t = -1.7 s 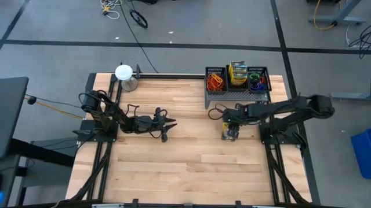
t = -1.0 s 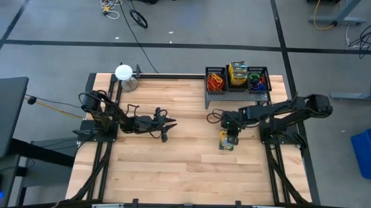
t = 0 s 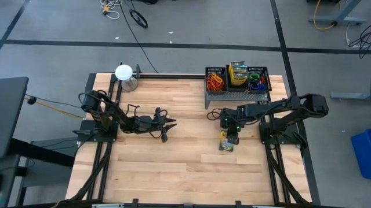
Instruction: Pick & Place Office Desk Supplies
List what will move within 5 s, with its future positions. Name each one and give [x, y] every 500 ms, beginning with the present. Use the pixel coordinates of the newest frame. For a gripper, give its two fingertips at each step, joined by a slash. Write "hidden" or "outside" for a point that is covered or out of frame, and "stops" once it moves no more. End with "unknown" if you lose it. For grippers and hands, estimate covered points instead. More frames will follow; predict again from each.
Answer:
yellow battery pack: [227, 142] [228, 141] [221, 139] [213, 139] [209, 140] [208, 139] [208, 140] [209, 142] [209, 142] hidden hidden
robot's left gripper: [176, 121]/[177, 124] [176, 121]/[177, 124] [187, 127]/[188, 131] [202, 131]/[203, 142] [203, 136]/[204, 147] [204, 135]/[205, 146] [204, 138]/[205, 145] [204, 142]/[204, 145] [204, 142]/[204, 145] [200, 139]/[201, 145] [182, 131]/[182, 138]
robot's right gripper: [227, 138]/[227, 134] [229, 133]/[229, 133] [226, 129]/[226, 129] [215, 137]/[215, 137] [212, 136]/[212, 136] [211, 137]/[211, 137] [211, 139]/[211, 138] [212, 147]/[215, 138] [209, 149]/[210, 140] [209, 145]/[210, 143] [227, 117]/[227, 114]

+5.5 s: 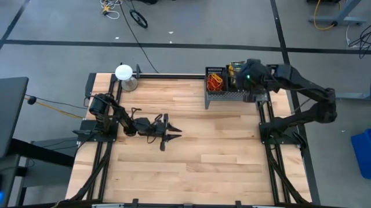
robot's left gripper: [182, 131]/[182, 135] [182, 131]/[182, 135] [182, 132]/[182, 136] [182, 132]/[182, 136] [171, 120]/[171, 120] [161, 111]/[161, 111] [156, 110]/[156, 110] [152, 109]/[152, 109] [148, 105]/[148, 105] [146, 109]/[146, 109] [147, 113]/[147, 114]
robot's right gripper: [241, 83]/[241, 80] [240, 84]/[240, 82] [241, 83]/[242, 77] [239, 79]/[241, 73] [224, 92]/[224, 92] [218, 111]/[218, 111] [229, 115]/[229, 115] [234, 114]/[234, 114] [235, 106]/[235, 106] [238, 101]/[238, 101] [239, 99]/[240, 98]

